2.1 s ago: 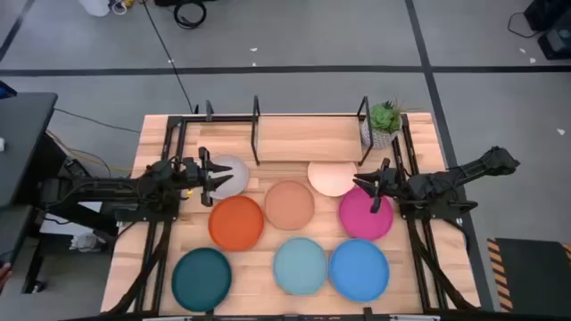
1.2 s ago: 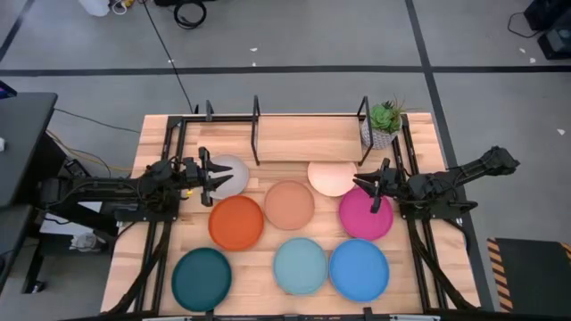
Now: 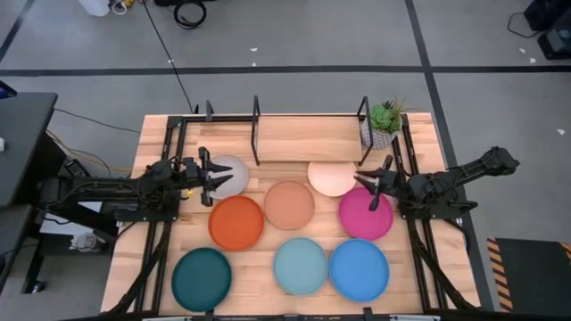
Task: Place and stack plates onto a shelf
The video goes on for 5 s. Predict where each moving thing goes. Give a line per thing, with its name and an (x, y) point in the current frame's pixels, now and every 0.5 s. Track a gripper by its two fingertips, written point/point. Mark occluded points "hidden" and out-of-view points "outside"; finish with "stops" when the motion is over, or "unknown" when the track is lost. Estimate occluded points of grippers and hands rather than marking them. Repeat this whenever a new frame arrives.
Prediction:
terracotta plate: (289, 205) (289, 205) (289, 205) (289, 205) (289, 205) (289, 205) (290, 203) (294, 197) (292, 193) (306, 160) (326, 138)
robot's right gripper: (354, 175)/(355, 171) (352, 179)/(354, 175) (351, 187)/(351, 183) (342, 192)/(342, 188) (324, 205)/(324, 200) (313, 221)/(309, 212) (312, 220)/(308, 215) (310, 217)/(310, 217) (306, 219)/(306, 218) (319, 181)/(319, 180) (326, 152)/(326, 151)

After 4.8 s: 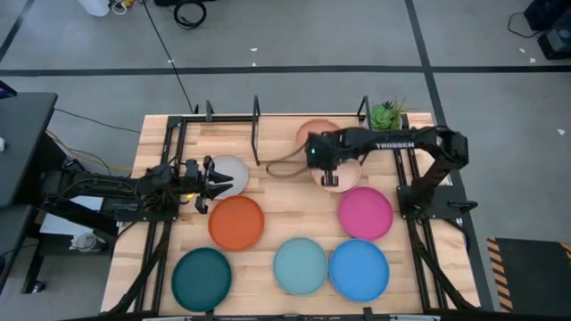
terracotta plate: (319, 143) (336, 130) (336, 136) (336, 141) (336, 141) (336, 141) (336, 141) (336, 141) (336, 141) (336, 141) hidden
cream plate: (336, 169) (336, 169) (336, 169) (336, 169) hidden hidden (301, 196) (301, 176) (319, 153) (332, 137) (335, 138)
robot's right gripper: (321, 163)/(321, 163) (329, 148)/(329, 147) (331, 160)/(332, 158) (328, 167)/(328, 161) (318, 189)/(319, 181) (323, 195)/(324, 188) (310, 218)/(310, 218) (309, 204)/(309, 203) (321, 177)/(321, 177) (329, 159)/(330, 159) (329, 159)/(330, 155)

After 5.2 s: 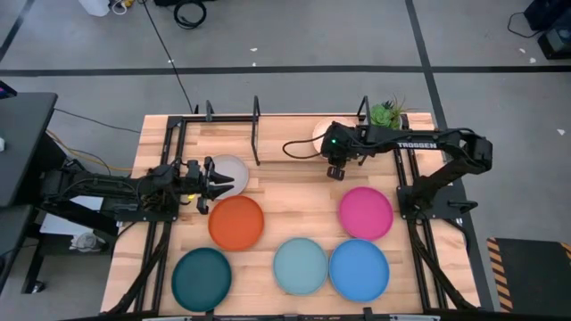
robot's left gripper: (234, 180)/(234, 186) (234, 180)/(233, 186) (234, 180)/(233, 186) (234, 178)/(233, 184) (234, 178)/(233, 184) (236, 194)/(234, 200) (236, 185)/(235, 191) stops
robot's right gripper: (328, 161)/(329, 155) (323, 182)/(324, 176) (340, 211)/(342, 205) (322, 205)/(322, 199) (287, 219)/(285, 213) (293, 236)/(290, 230) (305, 238)/(303, 232) (305, 240)/(304, 233) (309, 238)/(309, 231) (335, 222)/(336, 215) (341, 228)/(343, 220)

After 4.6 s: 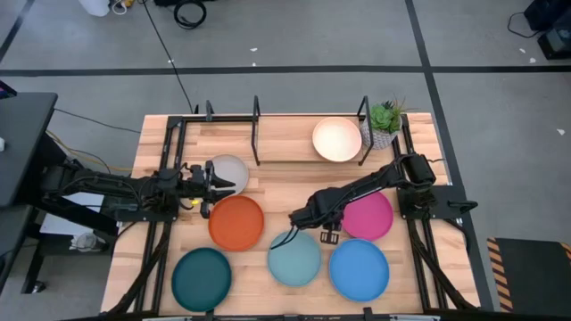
magenta plate: (366, 213) (366, 213) (366, 213) (366, 213) (366, 213) (366, 213) (332, 205) (304, 175) (290, 145) (286, 140) (285, 140)
robot's left gripper: (236, 185)/(235, 191) (236, 185)/(235, 191) (234, 192)/(233, 200) (234, 198)/(233, 205) stops
robot's right gripper: (337, 224)/(338, 217) (342, 228)/(344, 221) (338, 230)/(345, 220) (335, 229)/(341, 223) (342, 231)/(348, 226) (348, 231)/(351, 228) (327, 226)/(328, 225) (304, 203)/(304, 202) (298, 168)/(298, 167) (292, 158)/(291, 157) (296, 163)/(295, 158)

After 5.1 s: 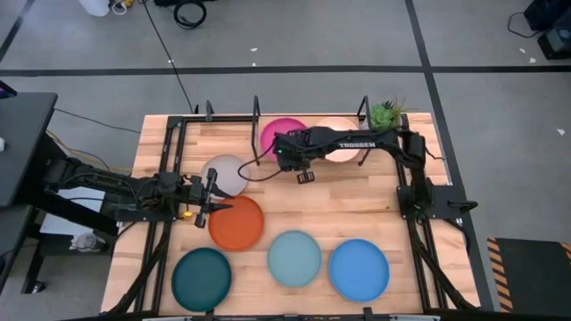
bright blue plate: (359, 270) (359, 270) (359, 270) (359, 269) (358, 266) (350, 250) (315, 206) (294, 149) (289, 130) (288, 141) (287, 144)
robot's right gripper: (296, 165)/(294, 159) (288, 208)/(287, 202) (325, 240)/(323, 233) (349, 248)/(348, 240) (350, 242)/(350, 241) (350, 227)/(350, 226) (319, 179)/(319, 178) (313, 124)/(313, 124) (309, 119)/(309, 119) (304, 121)/(306, 119) (293, 138)/(294, 134)

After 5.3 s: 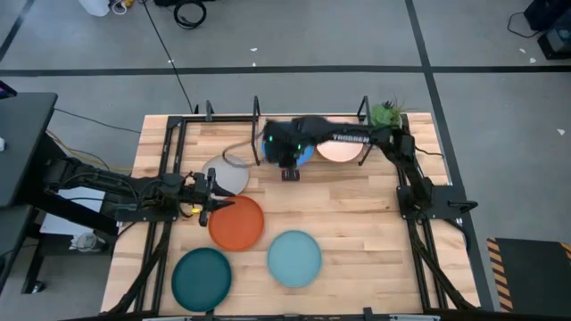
bright blue plate: (287, 144) (287, 144) (287, 141) (286, 136) stops
robot's left gripper: (236, 196)/(235, 203) (236, 196)/(235, 203) (236, 196)/(235, 202) (236, 196)/(235, 203) (236, 198)/(235, 205) (236, 198)/(235, 204) (236, 198)/(235, 204) (236, 201)/(235, 207) (239, 210)/(238, 216) (249, 231)/(248, 237) (250, 236)/(252, 248)
robot's right gripper: (281, 165)/(280, 161) (290, 179)/(289, 175) (292, 170)/(291, 166) (289, 165)/(289, 161) (295, 170)/(295, 166) (333, 174)/(333, 171) (337, 163)/(337, 160) (315, 167)/(316, 165) (298, 182)/(299, 180) (301, 188)/(302, 186) (302, 190)/(302, 188)

